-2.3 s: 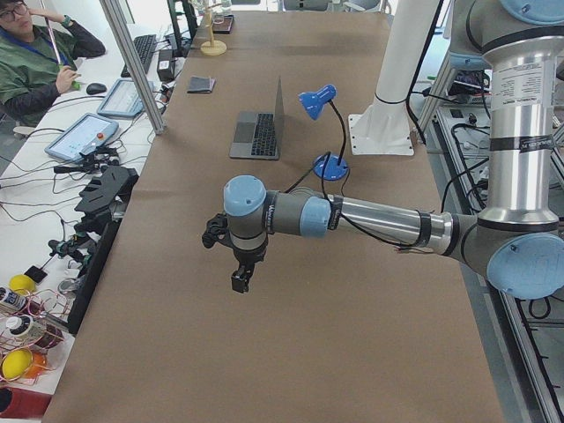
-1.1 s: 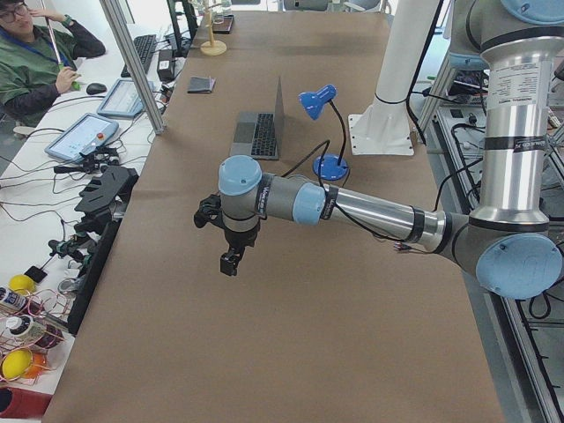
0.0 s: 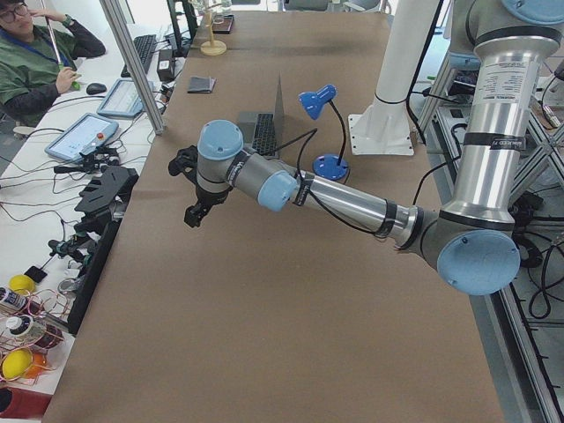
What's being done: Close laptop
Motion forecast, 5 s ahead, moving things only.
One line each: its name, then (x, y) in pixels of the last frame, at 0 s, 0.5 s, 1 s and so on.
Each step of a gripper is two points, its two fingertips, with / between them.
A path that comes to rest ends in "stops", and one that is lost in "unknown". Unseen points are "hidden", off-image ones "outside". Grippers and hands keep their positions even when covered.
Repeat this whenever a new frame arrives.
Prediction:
robot's left gripper: (197, 223)/(219, 202) (212, 187)/(229, 164) (239, 155)/(250, 132) (252, 132)/(255, 124) (262, 119)/(262, 119) (269, 115)/(269, 115) (276, 114)/(276, 114) (281, 118)/(281, 118) stops
robot's right gripper: (286, 4)/outside (286, 6)/(281, 0) (290, 15)/(288, 11) (294, 27)/(294, 26) (298, 38)/(298, 38) (304, 49)/(304, 49) (308, 61)/(308, 61) (308, 68)/(308, 68) (297, 78)/(297, 78) (285, 82)/(285, 82) (276, 85)/(276, 85)

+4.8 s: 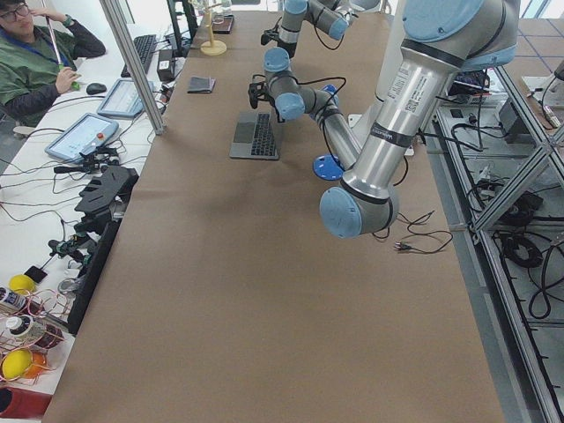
robot's left gripper: (281, 120)/(281, 120) (279, 121)/(279, 121) (271, 124)/(271, 124) (261, 124)/(261, 124) (246, 129)/(246, 129) (235, 136)/(235, 136) (232, 144)/(232, 144) (231, 147)/(231, 147) (233, 152)/(233, 152) (233, 148)/(233, 148) (229, 142)/(231, 135)
robot's right gripper: (278, 84)/(278, 84) (272, 86)/(272, 86) (267, 89)/(267, 89) (258, 93)/(258, 93) (254, 95)/(254, 95) (248, 102)/(248, 102) (242, 109)/(242, 109) (241, 112)/(241, 112) (241, 113)/(241, 113) (239, 112)/(239, 112) (235, 97)/(235, 97)

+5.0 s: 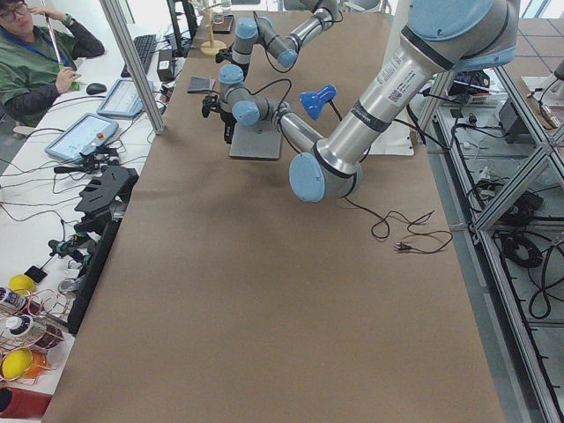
robot's left gripper: (229, 142)/(231, 137) (227, 147)/(234, 130) (220, 187)/(232, 167) (227, 249)/(241, 224) (257, 299)/(267, 268) (263, 301)/(272, 269) (268, 305)/(277, 273) (271, 317)/(279, 285) (284, 325)/(291, 292) stops
robot's right gripper: (234, 99)/(234, 99) (241, 73)/(245, 68) (262, 40)/(263, 31) (286, 11)/(285, 2) (303, 2)/outside (306, 4)/outside (307, 5)/outside (308, 7)/(308, 0) stops

